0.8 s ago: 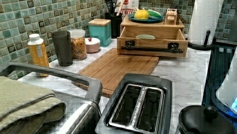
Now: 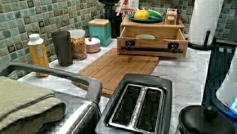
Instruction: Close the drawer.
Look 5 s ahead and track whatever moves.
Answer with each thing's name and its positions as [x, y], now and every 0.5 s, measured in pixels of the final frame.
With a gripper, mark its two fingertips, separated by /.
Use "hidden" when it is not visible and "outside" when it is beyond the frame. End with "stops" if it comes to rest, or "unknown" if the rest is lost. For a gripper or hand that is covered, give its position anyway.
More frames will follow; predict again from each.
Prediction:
wooden drawer with black handle: [152, 42] [152, 42] [152, 42] [152, 42] [152, 42] [152, 42] [152, 42] [152, 42] [152, 38] [152, 36] [152, 33]
robot gripper: [114, 26]/[115, 26] [123, 32]/[125, 32] [129, 37]/[131, 36] [136, 45]/[137, 44] [141, 53]/[142, 53] [142, 59]/[143, 58] [146, 59]/[147, 59] [150, 57]/[151, 57] [150, 56]/[151, 55] [149, 52]/[151, 51] [149, 47]/[150, 47]

